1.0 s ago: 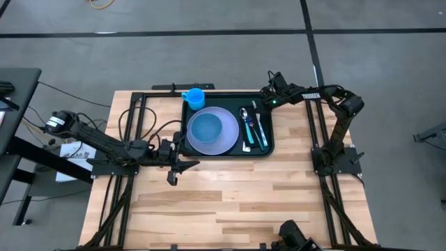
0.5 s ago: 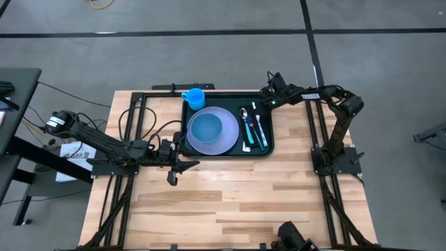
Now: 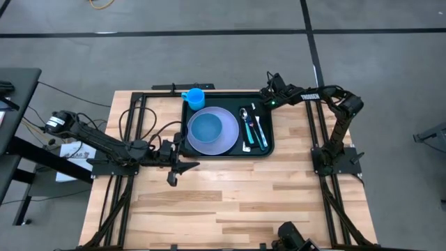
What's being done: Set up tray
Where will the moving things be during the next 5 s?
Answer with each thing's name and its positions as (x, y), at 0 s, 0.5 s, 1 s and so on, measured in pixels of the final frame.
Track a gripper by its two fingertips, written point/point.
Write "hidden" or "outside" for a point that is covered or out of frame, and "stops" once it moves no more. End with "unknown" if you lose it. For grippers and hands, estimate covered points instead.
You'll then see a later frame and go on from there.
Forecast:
robot's left gripper: (201, 155)/(200, 162) (201, 155)/(200, 163) (201, 156)/(200, 164) (201, 157)/(200, 164) (199, 150)/(199, 157) (196, 154)/(197, 161) (209, 151)/(209, 157) (191, 159)/(189, 166) (173, 157)/(171, 164) (176, 160)/(175, 166) (178, 157)/(178, 163)
robot's right gripper: (250, 114)/(252, 113) (251, 114)/(253, 113) (252, 114)/(254, 113) (256, 112)/(259, 111) (259, 113)/(260, 110) (266, 130)/(266, 125) (272, 151)/(270, 145) (273, 157)/(272, 151) stops

